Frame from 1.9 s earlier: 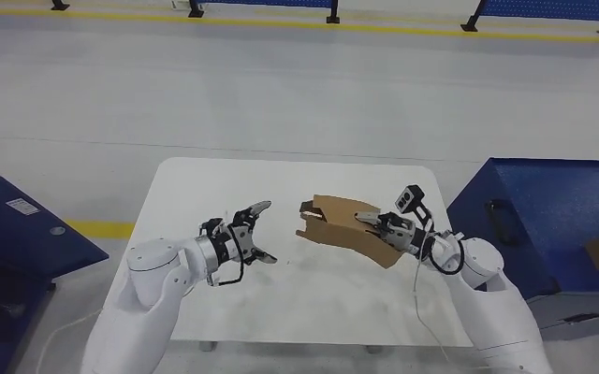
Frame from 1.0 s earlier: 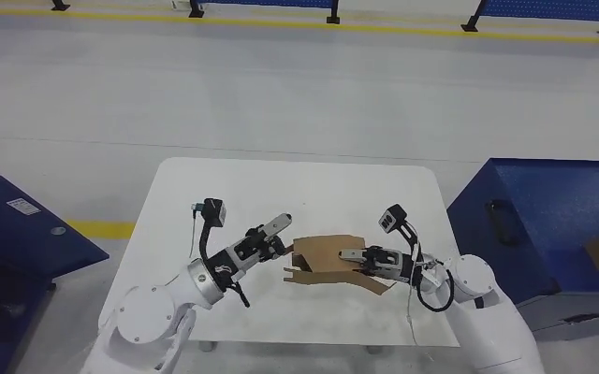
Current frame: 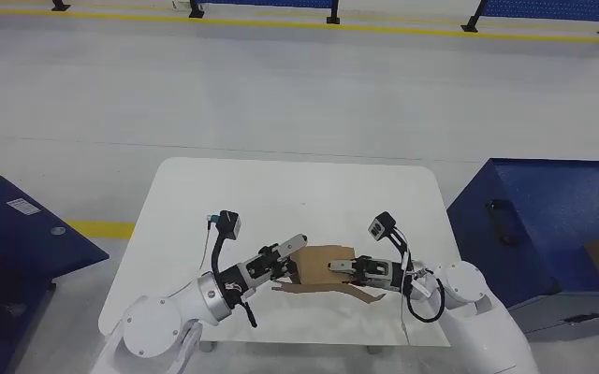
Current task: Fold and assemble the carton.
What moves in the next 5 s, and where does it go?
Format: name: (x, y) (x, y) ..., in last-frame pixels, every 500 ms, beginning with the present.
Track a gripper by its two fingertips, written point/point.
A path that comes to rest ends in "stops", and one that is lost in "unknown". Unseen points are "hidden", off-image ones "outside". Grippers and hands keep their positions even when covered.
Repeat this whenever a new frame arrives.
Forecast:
brown cardboard carton: (326, 269) (327, 270) (326, 266) (341, 234) (317, 249) (317, 249) (317, 249) (322, 238) (316, 240) (319, 244) (322, 243)
robot's left gripper: (296, 253)/(304, 236) (302, 260)/(315, 243) (285, 246)/(290, 224) (225, 232)/(201, 208) (249, 254)/(261, 240) (257, 253)/(268, 239) (263, 255)/(278, 239) (247, 234)/(244, 210) (259, 255)/(270, 245) (270, 259)/(290, 246) (269, 252)/(286, 238)
robot's right gripper: (328, 263)/(327, 263) (328, 262)/(328, 262) (331, 257)/(331, 257) (360, 221)/(359, 221) (335, 237)/(335, 237) (335, 237)/(335, 237) (335, 237)/(335, 237) (340, 226)/(340, 226) (331, 230)/(330, 230) stops

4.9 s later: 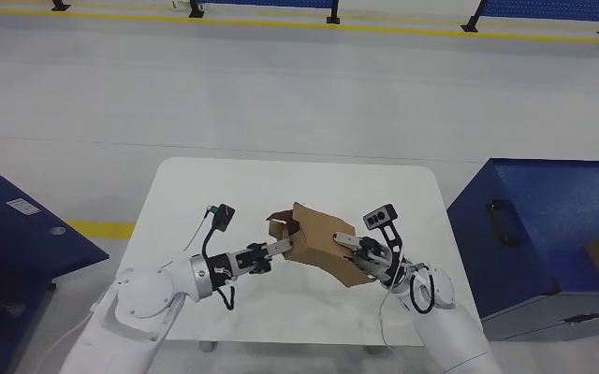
brown cardboard carton: (321, 243) (328, 240) (324, 247) (322, 253) (315, 263) (324, 253) (322, 253) (321, 250) (320, 247) (311, 248) (308, 251)
robot's left gripper: (272, 254)/(291, 241) (247, 241)/(256, 223) (257, 251)/(271, 236) (262, 256)/(276, 239) (261, 250)/(273, 231) (255, 244)/(264, 225) (259, 254)/(269, 238) (267, 262)/(284, 247) (264, 258)/(281, 240) (262, 246)/(276, 231) (258, 244)/(282, 227)
robot's right gripper: (334, 233)/(333, 233) (343, 225)/(343, 226) (332, 235)/(331, 236) (335, 237)/(334, 237) (329, 249)/(328, 250) (341, 239)/(340, 240) (338, 240)/(337, 240) (330, 248)/(330, 248) (332, 242)/(331, 243) (319, 242)/(319, 242) (316, 248)/(315, 248)

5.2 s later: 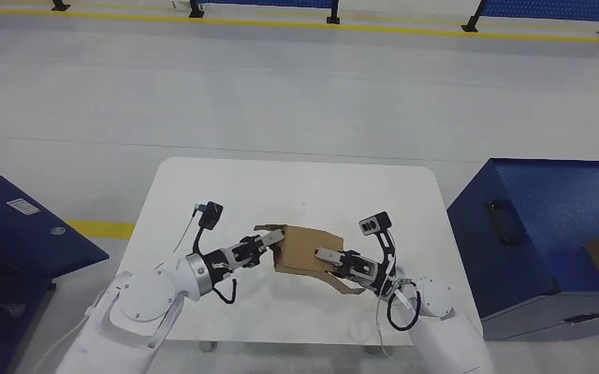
brown cardboard carton: (308, 252) (307, 253) (310, 251) (313, 249) (312, 248) (313, 244) (315, 245) (317, 249) (323, 250) (328, 258) (329, 271)
robot's left gripper: (259, 248)/(283, 230) (261, 247)/(284, 230) (254, 236)/(274, 221) (265, 224)/(283, 223) (274, 222)/(287, 222) (264, 215)/(277, 215) (271, 218)/(288, 221) (283, 220)/(294, 222) (276, 216)/(290, 218) (223, 200)/(238, 198) (244, 221)/(280, 231)
robot's right gripper: (315, 249)/(315, 249) (316, 250)/(315, 250) (324, 241)/(324, 241) (322, 248)/(322, 248) (322, 249)/(321, 249) (324, 242)/(324, 242) (325, 245)/(324, 245) (327, 246)/(327, 246) (331, 242)/(330, 242) (344, 242)/(343, 242) (339, 248)/(339, 249)

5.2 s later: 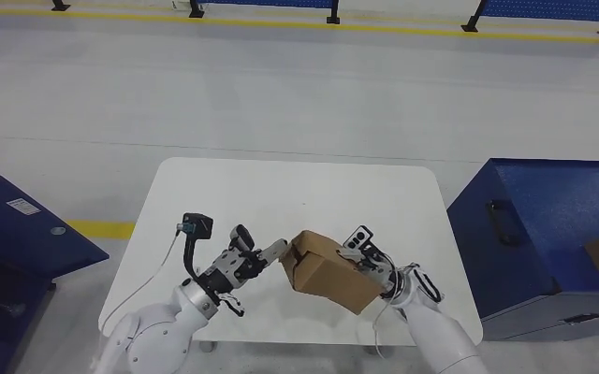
brown cardboard carton: (330, 271) (332, 272) (331, 273) (335, 272) (331, 269) (340, 266) (330, 263) (321, 261) (307, 260) stops
robot's left gripper: (251, 228)/(287, 242) (263, 240)/(303, 257) (265, 240)/(307, 255) (245, 229)/(281, 239) (236, 226)/(268, 231) stops
robot's right gripper: (337, 249)/(337, 249) (335, 250)/(335, 250) (334, 252)/(333, 253) (345, 252)/(344, 253) (336, 250)/(336, 251) (327, 246)/(327, 247) (338, 227)/(338, 228) (329, 243)/(329, 243) (326, 240)/(320, 260) (339, 209)/(333, 230) (361, 187)/(353, 204)

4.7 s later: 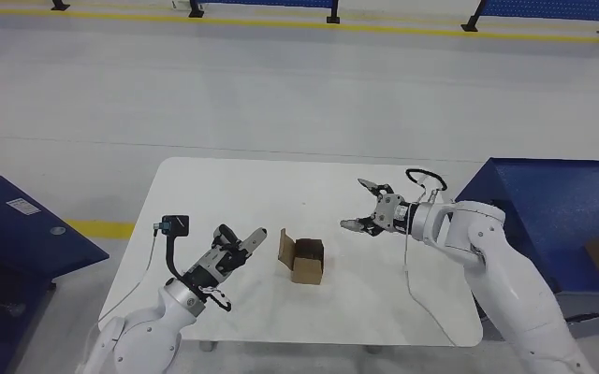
brown cardboard carton: (303, 259) (303, 259) (304, 257) (305, 256) (308, 257) (321, 269) (325, 273) (323, 271) stops
robot's left gripper: (235, 228)/(265, 230) (235, 228)/(265, 230) (252, 259)/(297, 268) (275, 248)/(295, 248) (295, 238)/(295, 238) (312, 249)/(312, 250) (307, 238)/(316, 241) (278, 259)/(303, 244) (272, 278)/(309, 264) (279, 284)/(319, 271) (280, 285)/(322, 272)
robot's right gripper: (362, 175)/(342, 225) (359, 188)/(354, 201) (375, 171)/(351, 222) (375, 171)/(351, 223) (375, 171)/(351, 223) (375, 171)/(351, 223) (375, 171)/(351, 223) (379, 192)/(390, 228) (359, 213)/(379, 251) (352, 237)/(392, 253) (336, 253)/(378, 261)

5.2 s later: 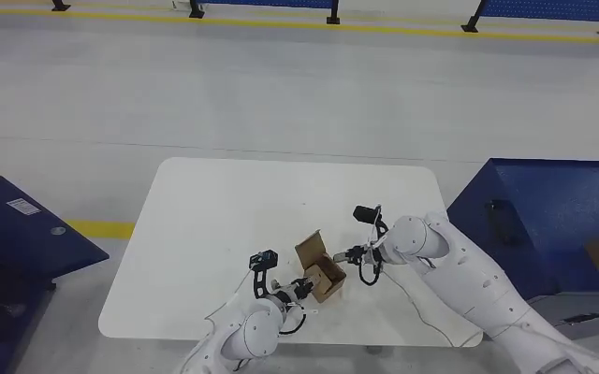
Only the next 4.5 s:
brown cardboard carton: (321, 269) (321, 269) (321, 269) (321, 269) (322, 269) (323, 271) (326, 276) (330, 284) stops
robot's left gripper: (280, 285)/(322, 272) (280, 285)/(322, 272) (280, 285)/(322, 271) (281, 283)/(323, 270) (277, 274)/(318, 260) (257, 251)/(298, 236) (272, 260)/(313, 250) (281, 271)/(324, 267) (276, 267)/(317, 261) (286, 272)/(328, 273)
robot's right gripper: (332, 256)/(374, 263) (328, 263)/(371, 267) (327, 263)/(370, 267) (327, 263)/(370, 267) (326, 253)/(366, 259) (357, 301)/(399, 298) (350, 287)/(395, 289) (347, 270)/(390, 276) (363, 287)/(404, 293) (349, 286)/(392, 294)

